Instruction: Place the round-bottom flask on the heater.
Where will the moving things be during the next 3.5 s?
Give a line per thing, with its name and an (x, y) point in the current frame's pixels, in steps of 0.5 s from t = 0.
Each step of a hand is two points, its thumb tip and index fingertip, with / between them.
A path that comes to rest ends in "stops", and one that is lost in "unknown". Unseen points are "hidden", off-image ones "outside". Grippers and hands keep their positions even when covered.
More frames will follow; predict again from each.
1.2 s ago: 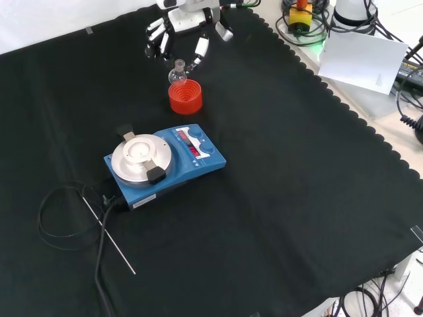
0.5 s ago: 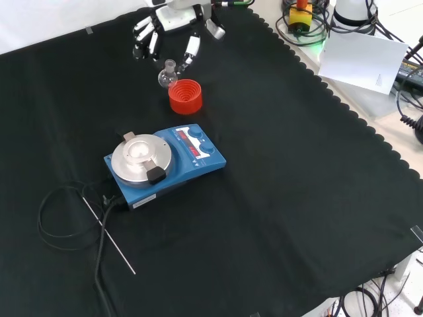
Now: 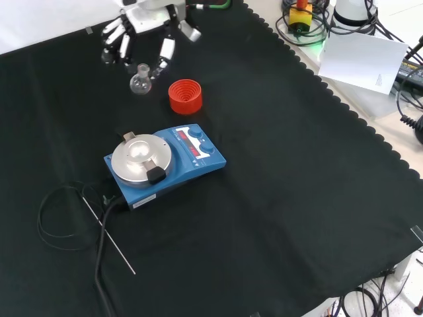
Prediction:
clear glass round-bottom flask: (141, 81) (126, 104) (133, 124) (135, 134) (135, 140) (135, 142) (136, 144) (137, 147)
white five-fingered robot hand: (151, 77)/(134, 71) (136, 99)/(118, 94) (143, 118)/(124, 114) (146, 128)/(126, 126) (146, 134)/(125, 132) (144, 135)/(123, 133) (146, 136)/(125, 136) (147, 133)/(120, 137)

